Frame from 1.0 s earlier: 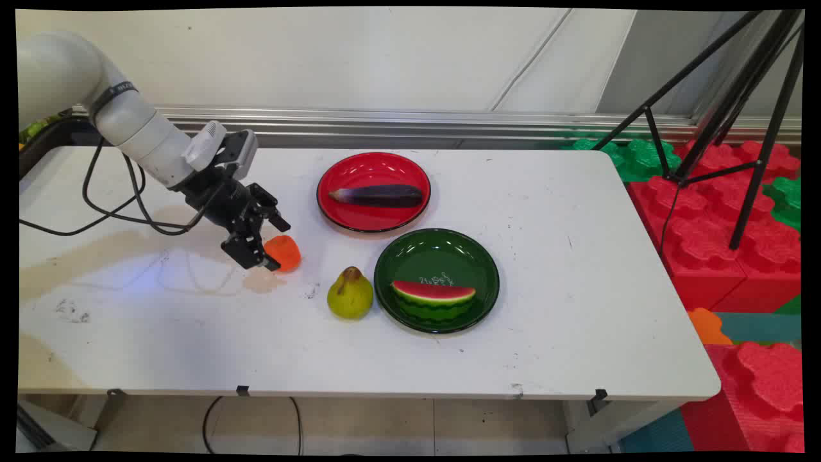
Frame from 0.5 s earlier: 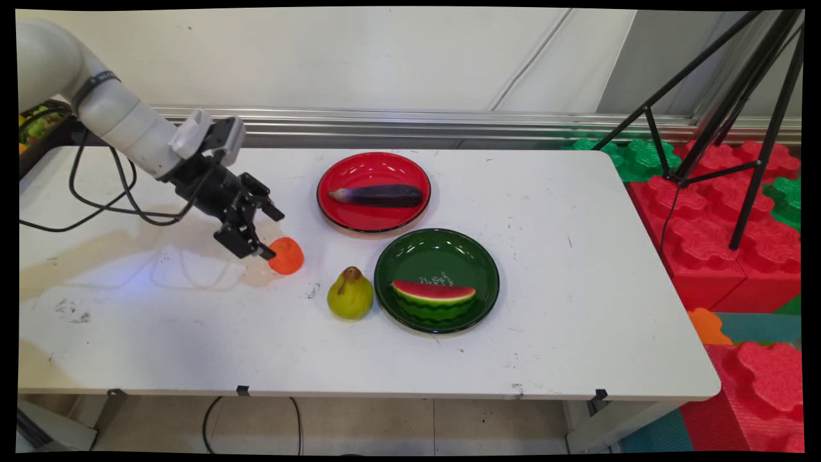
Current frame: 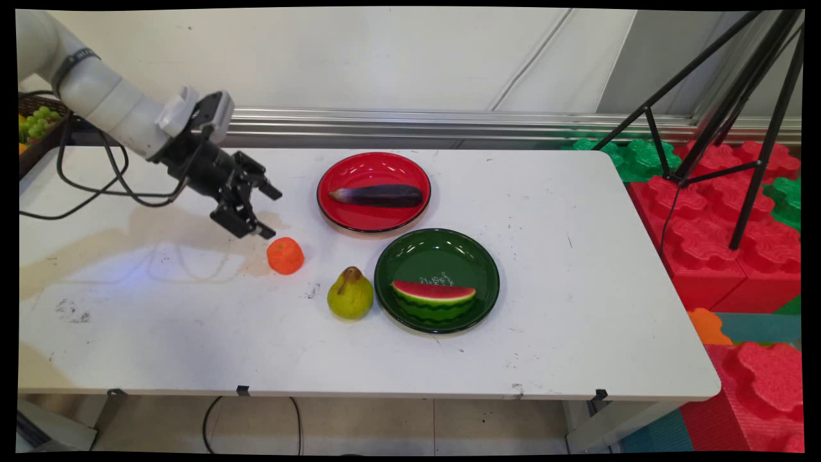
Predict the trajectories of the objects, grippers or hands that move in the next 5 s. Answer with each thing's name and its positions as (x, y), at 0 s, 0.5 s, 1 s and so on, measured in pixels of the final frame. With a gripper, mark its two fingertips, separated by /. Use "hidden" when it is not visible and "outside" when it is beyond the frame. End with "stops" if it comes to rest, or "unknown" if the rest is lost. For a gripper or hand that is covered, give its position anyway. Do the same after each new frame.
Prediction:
purple eggplant: (378, 195) (378, 195) (378, 195) (378, 195) (378, 195) (378, 195) (378, 194) (376, 192) (374, 190) (363, 179) (347, 165)
black two-finger gripper: (272, 235)/(280, 195) (286, 205)/(290, 165) (308, 180)/(310, 140) (332, 174)/(335, 137) (351, 190)/(355, 155) (359, 200)/(364, 167) (363, 203)/(368, 174) (362, 199)/(366, 177) (362, 196)/(365, 180) (352, 186)/(355, 171) (336, 175)/(338, 159)

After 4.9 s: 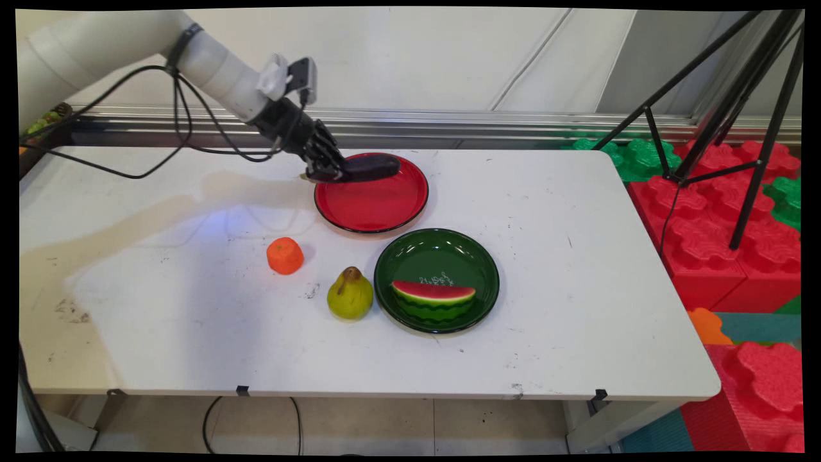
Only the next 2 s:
purple eggplant: (353, 168) (329, 158) (296, 164) (271, 177) (262, 197)
black two-finger gripper: (343, 177)/(345, 162) (317, 169)/(320, 153) (285, 175)/(287, 158) (260, 186)/(262, 170) (250, 205)/(254, 189)

